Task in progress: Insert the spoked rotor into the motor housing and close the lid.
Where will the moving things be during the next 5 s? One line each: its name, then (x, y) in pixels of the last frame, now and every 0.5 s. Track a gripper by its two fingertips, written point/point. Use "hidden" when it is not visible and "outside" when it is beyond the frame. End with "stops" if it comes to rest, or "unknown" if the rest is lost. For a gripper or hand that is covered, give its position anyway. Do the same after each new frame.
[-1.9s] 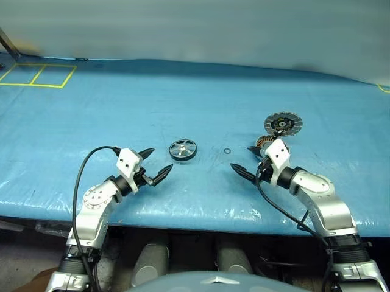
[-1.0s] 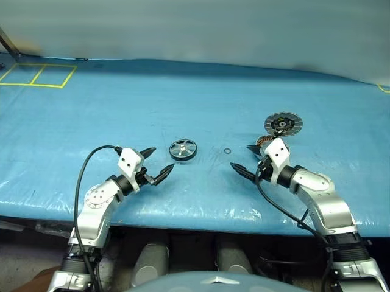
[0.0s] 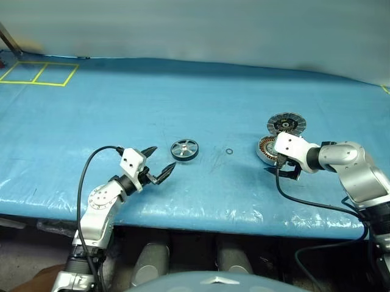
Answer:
motor housing with copper coils: (271, 150) (271, 150) (271, 150) (247, 168) (217, 171) (206, 174) (201, 178) stops
round motor lid: (286, 124) (286, 124) (286, 126) (259, 142) (229, 147) (212, 145) (204, 149) stops
small dark ring washer: (229, 151) (229, 151) (228, 151) (228, 151) hidden (229, 151) (229, 151) (227, 151) (226, 151) (225, 151) (235, 164)
left gripper: (158, 147)/(176, 162) (157, 147)/(175, 162) (157, 146)/(175, 161) (156, 146)/(175, 161) (154, 145)/(173, 161) (152, 146)/(171, 161) (153, 146)/(172, 162) (157, 150)/(175, 167) (166, 159)/(181, 179) (173, 166)/(186, 189) (174, 165)/(186, 189)
right gripper: (277, 146)/(264, 169) (277, 148)/(266, 172) (275, 142)/(265, 166) (249, 158)/(239, 183) (218, 161)/(205, 186) (211, 158)/(197, 188) (223, 146)/(209, 168) (238, 150)/(223, 163) (230, 150)/(222, 157) (223, 149)/(221, 151) (234, 161)/(232, 164)

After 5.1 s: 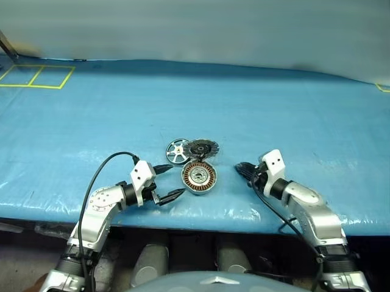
small dark ring washer: (237, 167) (215, 165) (205, 169) (202, 171) (199, 173) stops
right gripper: (237, 164)/(235, 167) (215, 162)/(213, 169) (206, 166)/(202, 173) (202, 168)/(199, 175) (199, 170)/(196, 176) (199, 170)/(196, 176) (200, 166)/(191, 179) (197, 170)/(196, 173) (197, 177)/(196, 179) (196, 174)/(195, 176) (197, 174)/(197, 176)

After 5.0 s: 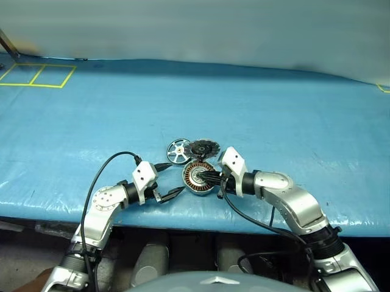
left gripper: (172, 164)/(185, 187) (172, 165)/(185, 187) (172, 165)/(186, 187) (171, 164)/(185, 186) (166, 158)/(180, 178) (165, 141)/(175, 161) (169, 139)/(175, 157) (173, 143)/(177, 158) (177, 146)/(179, 159) (175, 144)/(175, 156) (174, 145)/(174, 157)
right gripper: (197, 174)/(197, 176) (200, 173)/(199, 175) (199, 174)/(198, 176) (199, 168)/(199, 170) (200, 166)/(199, 168) (201, 169)/(200, 171) (202, 172)/(201, 173) (202, 173)/(202, 175) stops

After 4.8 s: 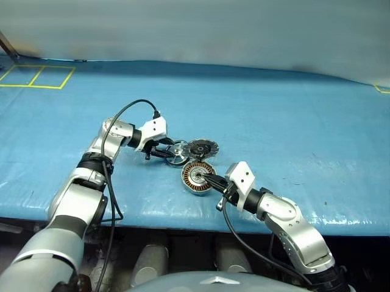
spoked rotor: (178, 153) (178, 153) (178, 152) (178, 151) (168, 152) (165, 155) (169, 164) (180, 173) (190, 172) (193, 168) (196, 172)
left gripper: (175, 144)/(175, 155) (174, 146)/(174, 159) (174, 147)/(174, 159) (175, 145)/(177, 155) (164, 147)/(165, 156) (161, 150)/(160, 160) (165, 158)/(163, 169) (178, 166)/(174, 177) (187, 165)/(182, 175) (190, 162)/(185, 171) (194, 158)/(187, 172)
right gripper: (203, 175)/(202, 176) (203, 176)/(202, 178) (203, 176)/(202, 178) (204, 176)/(203, 178) (206, 171)/(205, 173) (211, 167)/(210, 169) (216, 168)/(215, 170) (219, 174)/(218, 176) (220, 178)/(219, 179) stops

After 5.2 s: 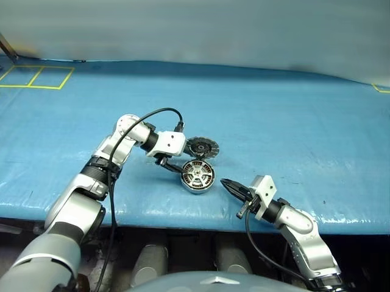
round motor lid: (201, 147) (201, 147) (202, 148) (203, 148) (203, 148) (201, 148) (201, 159) (197, 172) stops
left gripper: (197, 155)/(188, 173) (195, 154)/(189, 175) (181, 162)/(181, 181) (174, 162)/(180, 180) (174, 164)/(181, 181) (169, 166)/(177, 182) (163, 166)/(172, 180) (163, 164)/(171, 179) stops
right gripper: (221, 179)/(221, 181) (221, 178)/(221, 179) (209, 167)/(208, 169) (195, 169)/(194, 171) (200, 165)/(199, 167) (220, 141)/(219, 142) (203, 148)/(202, 150) (192, 169)/(191, 170) (192, 169)/(189, 174) (194, 165)/(188, 177) (197, 161)/(186, 179)

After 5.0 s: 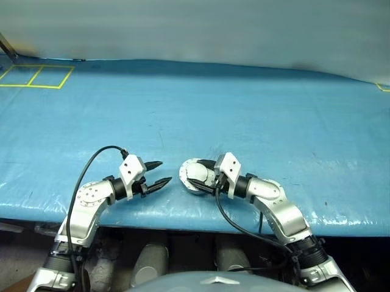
left gripper: (163, 162)/(172, 177) (163, 162)/(172, 177) (163, 161)/(172, 176) (165, 162)/(174, 177) (166, 162)/(175, 178) (176, 160)/(185, 176) (179, 160)/(187, 176) (181, 163)/(187, 176) (184, 167)/(188, 175) (187, 171)/(188, 174) (187, 168)/(187, 170)
right gripper: (197, 161)/(186, 179) (197, 161)/(187, 179) (196, 161)/(186, 179) (198, 161)/(188, 180) (199, 162)/(190, 181) (198, 161)/(189, 180) (195, 161)/(186, 179) (196, 160)/(186, 179) (198, 159)/(187, 178) (200, 158)/(188, 178) (209, 159)/(196, 174)

